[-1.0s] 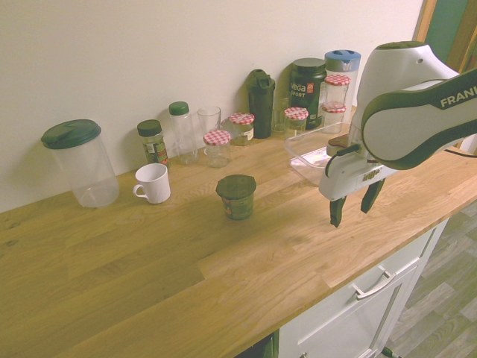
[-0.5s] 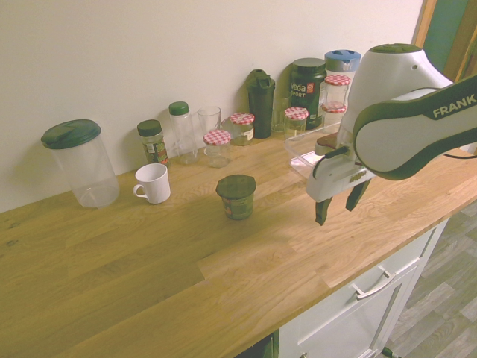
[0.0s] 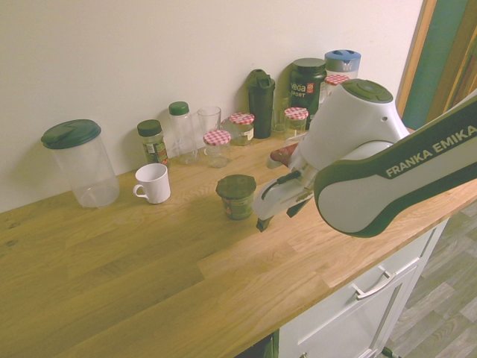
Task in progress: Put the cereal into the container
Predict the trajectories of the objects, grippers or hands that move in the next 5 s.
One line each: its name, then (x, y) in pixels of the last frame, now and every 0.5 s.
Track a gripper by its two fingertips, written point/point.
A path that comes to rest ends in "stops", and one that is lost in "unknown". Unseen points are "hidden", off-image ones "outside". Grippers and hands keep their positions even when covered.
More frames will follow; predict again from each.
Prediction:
green cereal cup: (236, 196) (236, 196) (230, 197) (227, 197) (223, 197) (229, 181) (243, 147) (290, 120) (329, 117) (329, 123) (330, 115)
robot gripper: (261, 231)/(290, 217) (237, 216)/(264, 202) (219, 213)/(245, 199) (212, 211)/(238, 197) (209, 208)/(233, 195) (216, 190)/(238, 178) (230, 153)/(253, 142) (277, 125)/(300, 117) (315, 121)/(339, 114) (315, 126)/(343, 123) (316, 117)/(346, 117)

